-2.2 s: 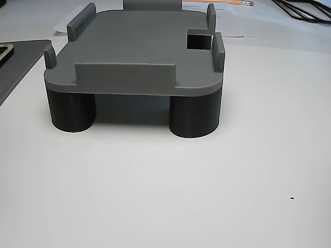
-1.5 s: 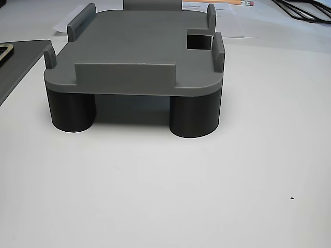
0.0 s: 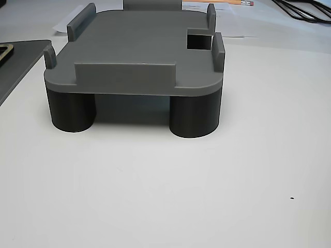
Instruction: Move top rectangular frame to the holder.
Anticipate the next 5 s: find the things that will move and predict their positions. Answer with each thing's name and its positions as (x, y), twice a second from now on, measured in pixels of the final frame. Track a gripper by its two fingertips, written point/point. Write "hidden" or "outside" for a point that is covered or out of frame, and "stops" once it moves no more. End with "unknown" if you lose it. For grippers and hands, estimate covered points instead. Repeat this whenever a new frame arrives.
black rectangular frame with beige tape: (3, 54) (3, 54) (3, 54) (3, 54) (3, 54) (3, 54) (3, 51) (3, 49) (3, 47) hidden hidden

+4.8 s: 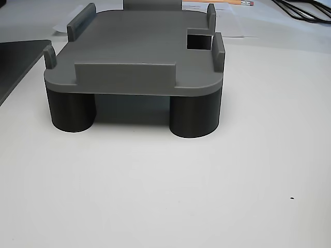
black rectangular frame with beige tape: hidden hidden (159, 3) (152, 9) (147, 14) (144, 19) (142, 24) (141, 31) (140, 37) stops
black robot gripper: outside outside (80, 23)/(90, 19) (70, 30)/(81, 26) (63, 36)/(75, 32) (61, 40)/(73, 36) (59, 43)/(71, 40) outside outside outside outside

